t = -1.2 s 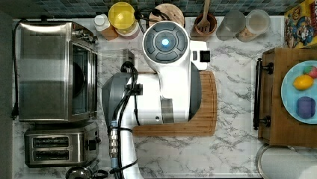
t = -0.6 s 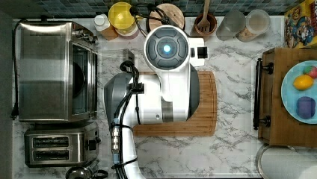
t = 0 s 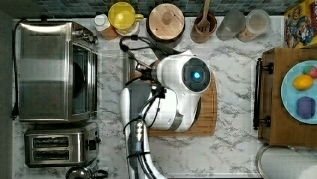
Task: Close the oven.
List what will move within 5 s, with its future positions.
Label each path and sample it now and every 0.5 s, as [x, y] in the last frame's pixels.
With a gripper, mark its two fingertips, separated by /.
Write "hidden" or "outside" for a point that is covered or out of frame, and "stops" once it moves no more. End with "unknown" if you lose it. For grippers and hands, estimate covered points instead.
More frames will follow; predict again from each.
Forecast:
glass toaster oven door: [113, 85] [113, 85] [113, 85] [113, 85] [113, 85] [112, 85] [112, 85] [112, 85] [111, 85] [110, 85] [106, 84]
gripper: [152, 74]/[147, 72] [149, 88]/[146, 88] [145, 85]/[142, 85] [147, 86]/[144, 86] [145, 85]/[142, 85] [140, 82]/[138, 82] [136, 86]/[133, 86] [135, 90]/[132, 90] [134, 89]/[132, 89] [132, 89]/[129, 89] [129, 86]/[125, 86]

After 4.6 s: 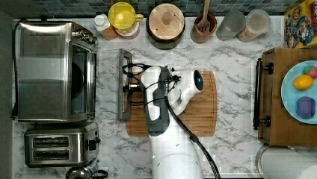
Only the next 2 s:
glass toaster oven door: [109, 85] [106, 84] [102, 83] [88, 82] [80, 82]
gripper: [130, 89]/[127, 89] [127, 86]/[123, 86] [114, 83]/[110, 83] [84, 84]/[80, 85] [67, 87]/[63, 87]

